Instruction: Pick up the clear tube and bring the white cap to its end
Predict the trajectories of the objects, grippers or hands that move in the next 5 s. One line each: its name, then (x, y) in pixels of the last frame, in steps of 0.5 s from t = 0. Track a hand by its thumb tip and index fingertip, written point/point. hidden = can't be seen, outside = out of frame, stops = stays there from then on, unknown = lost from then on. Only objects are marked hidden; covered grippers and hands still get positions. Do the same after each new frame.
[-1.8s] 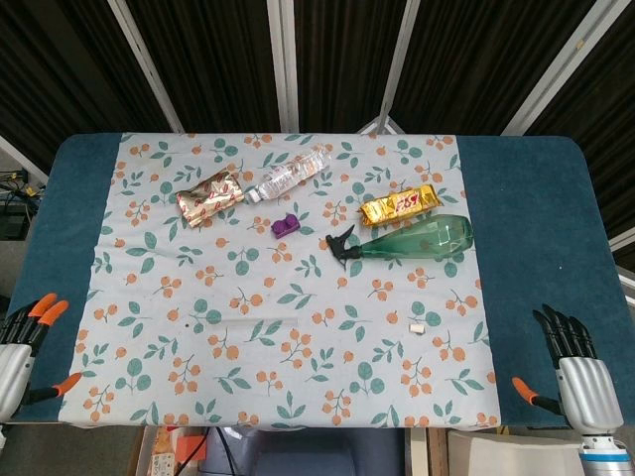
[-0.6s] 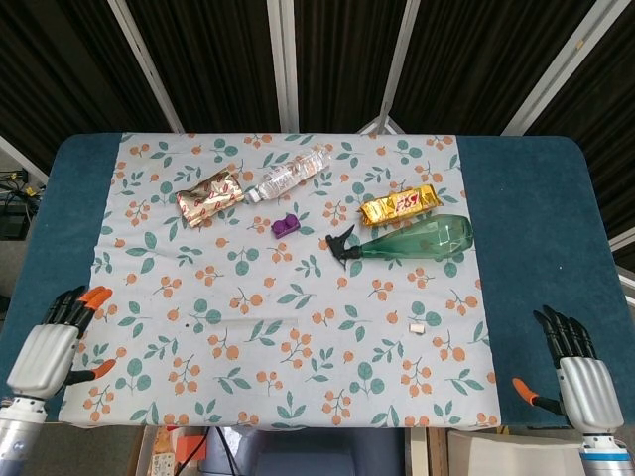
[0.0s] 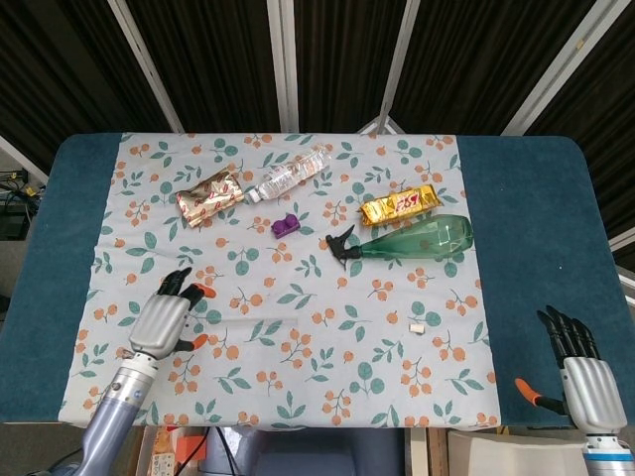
clear tube: (260, 322) (260, 322) (260, 322) (260, 322) (260, 322) (260, 323) (261, 321) (261, 311) (261, 302) (261, 299) (266, 283)
left hand: (206, 336)/(215, 296) (239, 325)/(242, 302) (252, 327)/(253, 309) (256, 328)/(256, 314) (258, 329)/(257, 315) (258, 329)/(258, 318) (259, 325)/(259, 317) (262, 316)/(262, 307) (260, 307)/(261, 296) (258, 305)/(259, 294) (263, 289)/(264, 278)
right hand: (517, 379)/(538, 311) (519, 380)/(540, 311) (519, 380)/(541, 311) (519, 380)/(541, 311) (518, 380)/(541, 311) (518, 380)/(541, 311) (518, 380)/(541, 311) (518, 380)/(541, 311) (517, 379)/(540, 311) (512, 374)/(532, 306) (465, 351)/(469, 285)

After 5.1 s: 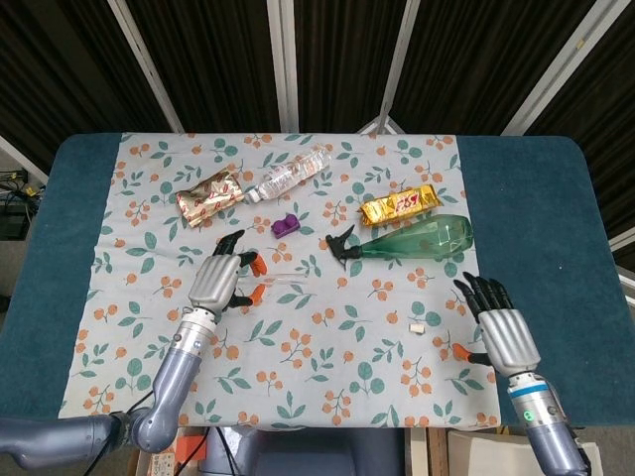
clear tube: (267, 279) (267, 275) (268, 272) (271, 272) (273, 273) (274, 274) (272, 273) (281, 271) (299, 264) (317, 261) (322, 259)
white cap: (417, 328) (417, 328) (417, 328) (417, 328) (417, 327) (417, 327) (417, 329) (420, 307) (423, 263) (399, 246) (385, 245)
left hand: (264, 285)/(265, 274) (261, 281)/(263, 270) (262, 278)/(264, 267) (265, 278)/(267, 267) (267, 279)/(268, 268) (268, 279)/(269, 268) (267, 279)/(268, 267) (276, 277)/(277, 266) (296, 270)/(297, 259) (314, 268)/(315, 257) (319, 266)/(319, 255)
right hand: (453, 345)/(454, 281) (426, 343)/(425, 300) (411, 339)/(411, 314) (416, 333)/(416, 319) (419, 332)/(420, 321) (420, 332)/(420, 322) (419, 333)/(420, 324) (422, 313)/(423, 302) (427, 269)/(428, 257) (405, 251)/(401, 239) (392, 250)/(387, 237)

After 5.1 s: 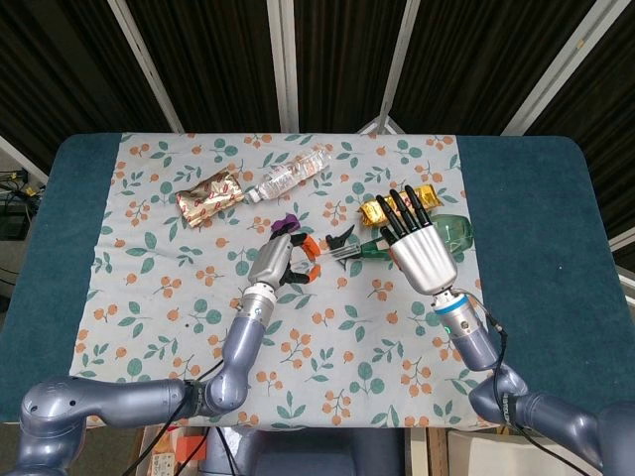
clear tube: (322, 259) (323, 263) (323, 265) (323, 266) (322, 266) (326, 269) (328, 271) stops
white cap: (383, 245) (383, 243) (381, 246) (376, 249) (369, 252) (367, 253) (366, 256) (365, 258) (363, 261) stops
left hand: (319, 266)/(319, 255) (320, 271)/(319, 261) (320, 274)/(319, 263) (320, 275)/(319, 264) (319, 275)/(318, 265) (323, 279)/(322, 268) (325, 280)/(324, 269) stops
right hand: (390, 250)/(385, 237) (390, 249)/(385, 236) (387, 251)/(383, 238) (382, 254)/(378, 241) (376, 257)/(370, 244) (374, 258)/(368, 245) (373, 261)/(368, 247) (372, 263)/(366, 250) (371, 266)/(364, 252) stops

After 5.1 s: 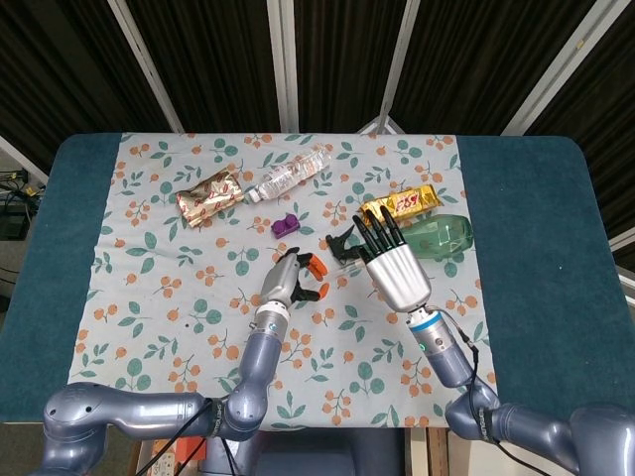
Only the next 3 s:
clear tube: (328, 275) (327, 274) (313, 278) (298, 295) (284, 306) (279, 307) (277, 305)
white cap: (361, 263) (362, 262) (351, 272) (336, 295) (321, 312) (316, 311) (314, 308)
left hand: (328, 284)/(326, 273) (326, 281)/(325, 270) (311, 286)/(310, 276) (293, 299)/(295, 289) (279, 310)/(281, 300) (266, 308)/(268, 292) (241, 303)/(240, 258)
right hand: (369, 268)/(362, 255) (373, 272)/(348, 227) (390, 270)/(370, 224) (402, 263)/(384, 216) (408, 258)/(393, 212) (416, 260)/(403, 212) (442, 277)/(440, 223)

